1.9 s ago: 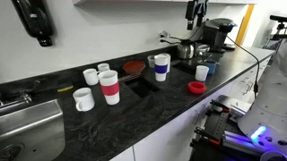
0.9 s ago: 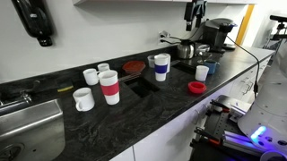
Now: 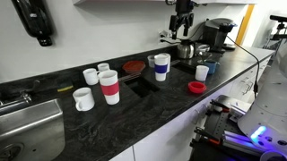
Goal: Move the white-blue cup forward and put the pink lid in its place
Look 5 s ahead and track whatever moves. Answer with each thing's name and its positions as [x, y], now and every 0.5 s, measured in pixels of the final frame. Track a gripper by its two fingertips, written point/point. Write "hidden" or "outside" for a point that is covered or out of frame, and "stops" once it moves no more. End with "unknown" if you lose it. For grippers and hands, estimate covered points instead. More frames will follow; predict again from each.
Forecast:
gripper: [184, 36]/[174, 39] [185, 38]/[172, 39] [185, 43]/[171, 44] [185, 44]/[170, 45] [179, 54]/[164, 53] [177, 56]/[162, 55] [177, 57]/[163, 55] [176, 59]/[163, 57] [173, 62]/[161, 60] [168, 63]/[164, 63] [164, 62]/[163, 62]

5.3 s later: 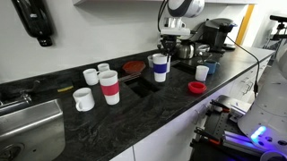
white cup with blue sleeve: [160, 68] [166, 70] [171, 73] [174, 80] [175, 85] [174, 85] [172, 85] stops
gripper: [167, 61]/[166, 61] [175, 60]/[173, 60] [177, 65]/[176, 65] [180, 69]/[179, 69] [182, 75]/[181, 75] [180, 75]/[179, 75] [176, 75]/[174, 75] [177, 70]/[168, 71] [181, 55]/[167, 54] [195, 56]/[180, 56] [202, 67]/[186, 67]

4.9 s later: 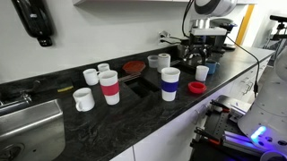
pink lid: [197, 87] [197, 87] [197, 87] [197, 87] [197, 87] [197, 87] [194, 84] [184, 73] [176, 68] hidden hidden
gripper: [202, 65]/[186, 65] [197, 75]/[181, 75] [192, 80]/[177, 80] [193, 83]/[178, 83] [194, 85]/[181, 85] [192, 87]/[186, 87] [190, 86]/[188, 86] [178, 71]/[176, 71] [169, 70]/[167, 70] [166, 75]/[164, 75] [168, 73]/[161, 73]

